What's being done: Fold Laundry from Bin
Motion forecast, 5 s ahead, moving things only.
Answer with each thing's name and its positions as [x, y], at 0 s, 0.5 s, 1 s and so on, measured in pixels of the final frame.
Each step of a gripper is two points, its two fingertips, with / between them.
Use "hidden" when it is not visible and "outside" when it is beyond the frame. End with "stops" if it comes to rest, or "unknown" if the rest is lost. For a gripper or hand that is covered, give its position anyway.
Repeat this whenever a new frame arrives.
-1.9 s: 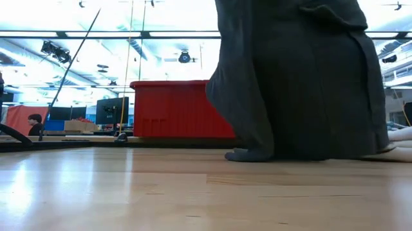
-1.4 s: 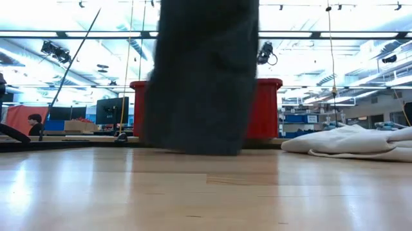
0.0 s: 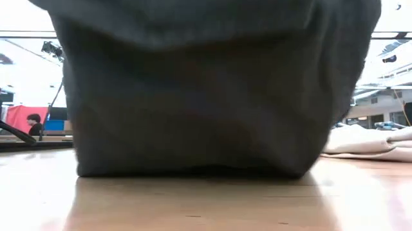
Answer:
dark gray cargo garment: [206, 82] [206, 101] [204, 118] [195, 126] [192, 129] [193, 130] [197, 130] [197, 133] [192, 135] [191, 134] [189, 134]
robot's left gripper: outside [177, 1]/outside [190, 74]/[190, 73] [188, 98]/[188, 97] [174, 103]/[181, 97] [219, 81]/[225, 69] [234, 132]/[241, 125] [231, 133]/[239, 125] [190, 131]/[196, 127] [174, 146]/[182, 141] [172, 140]/[179, 135]
robot's right gripper: outside [280, 8]/[280, 9] [259, 84]/[260, 85] [240, 89]/[240, 90] [252, 106]/[266, 113] [249, 106]/[260, 116] [247, 94]/[253, 103] [232, 128]/[237, 132] [228, 137]/[229, 137] [221, 104]/[221, 105] [228, 138]/[228, 138]

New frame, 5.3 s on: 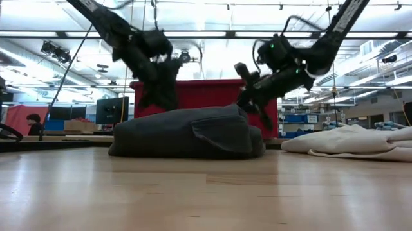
dark gray cargo garment: [188, 133] [188, 133] [164, 136] [131, 137] [114, 136] [105, 136] [100, 135] stops
robot's left gripper: [178, 110]/[183, 104] [207, 110]/[207, 106] [169, 151]/[170, 150] [138, 147]/[139, 147] [113, 144]/[114, 144] [123, 106]/[124, 105] [151, 55]/[152, 53] [166, 30]/[168, 20] [184, 42]/[188, 32] [190, 48]/[196, 41] [174, 58]/[181, 53]
robot's right gripper: [223, 111]/[223, 111] [226, 60]/[227, 60] [234, 52]/[234, 52] [236, 50]/[236, 50] [235, 49]/[235, 50] [229, 44]/[230, 46] [229, 26]/[230, 26] [231, 15]/[233, 19] [238, 20]/[244, 32] [239, 44]/[244, 57] [223, 63]/[230, 73]

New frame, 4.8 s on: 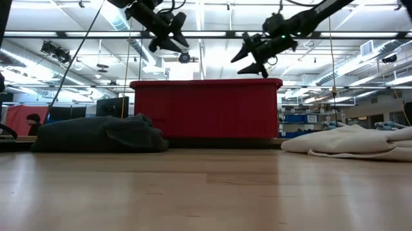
dark gray cargo garment: [100, 135] [100, 135] [100, 135] [100, 135] [100, 135] [100, 135] [100, 135] [97, 135] [90, 134] stops
red plastic bin: [206, 109] [206, 109] [206, 109] [206, 109] [206, 109] [206, 109] [207, 110] [212, 112] [215, 106] stops
robot's left gripper: [181, 53]/[188, 48] [169, 58]/[175, 56] [159, 70]/[166, 68] [155, 85]/[162, 83] [142, 90]/[151, 86] [151, 92]/[159, 87] [157, 93]/[165, 88] [157, 94]/[166, 88] [160, 87]/[169, 81] [158, 86]/[167, 81] [156, 77]/[164, 70]
robot's right gripper: [230, 60]/[236, 72] [218, 73]/[226, 80] [217, 92]/[225, 99] [235, 76]/[245, 80] [264, 74]/[274, 78] [264, 77]/[274, 82] [263, 78]/[273, 82] [264, 74]/[272, 79] [267, 75]/[276, 80] [274, 80]/[283, 84] [280, 76]/[291, 81]

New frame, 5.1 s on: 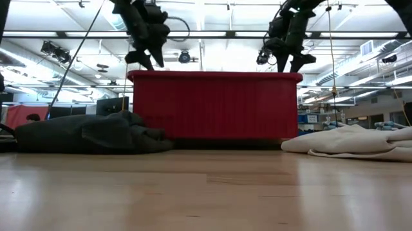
blue plaid garment: hidden hidden hidden hidden [205, 83] [204, 63] [178, 63] [136, 77] [138, 104] [151, 119] [151, 119]
robot's left gripper: [155, 74]/[163, 67] [178, 81]/[185, 76] [184, 109]/[188, 106] [184, 91]/[184, 91] [193, 35]/[193, 35] outside outside outside outside outside [145, 28]/[158, 11]
robot's right gripper: [279, 74]/[290, 78] [275, 67]/[286, 72] [268, 63]/[280, 69] [264, 61]/[275, 66] [263, 47]/[272, 52] [264, 44]/[271, 48] [263, 35]/[269, 41] outside outside/[306, 2] [313, 18]/[316, 39] [263, 46]/[268, 60]

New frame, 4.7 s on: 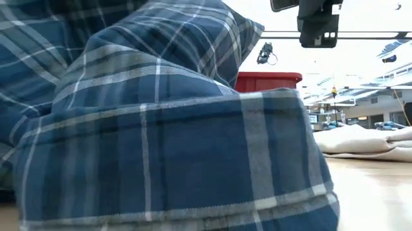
red plastic bin: [215, 104] [215, 104] [215, 104] [215, 106] [220, 112] [219, 112] [219, 112] [219, 112] [219, 112] [219, 112] hidden
blue plaid garment: [151, 119] [151, 119] [151, 119] [151, 119] [151, 119] [151, 119] [151, 119] [151, 119] [151, 119] [151, 119] [178, 109]
robot's left gripper: [120, 9]/outside [163, 45]/[176, 33] [178, 77]/[185, 66] [178, 84]/[184, 77] [190, 94]/[196, 90] [180, 75]/[186, 69] [168, 66]/[175, 58] [159, 47]/[169, 36] [113, 87]/[118, 81] [125, 69]/[130, 62] [151, 42]/[156, 32]
robot's right gripper: [303, 19]/[304, 42] [246, 54]/[252, 65] [253, 76]/[260, 84] [258, 81]/[265, 87] [265, 78]/[272, 82] [255, 78]/[261, 85] [237, 73]/[243, 83] [222, 106]/[231, 119] [200, 133]/[215, 153] [188, 124]/[189, 125] outside

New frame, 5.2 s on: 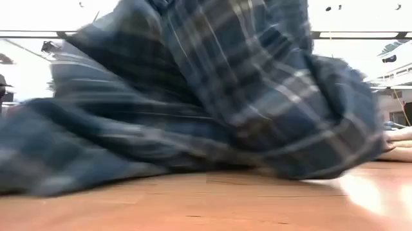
blue plaid garment: [196, 103] [257, 101] [280, 108] [244, 110] [220, 110] [213, 109] [207, 108] [202, 108] [200, 108] [199, 109] [197, 96]
robot's left gripper: [175, 41]/[181, 29] [189, 38]/[195, 25] outside outside outside outside outside outside outside outside outside
robot's right gripper: outside outside outside outside outside outside outside/[268, 5] [274, 60]/[270, 61] [250, 63]/[248, 63] [235, 44]/[235, 45] outside

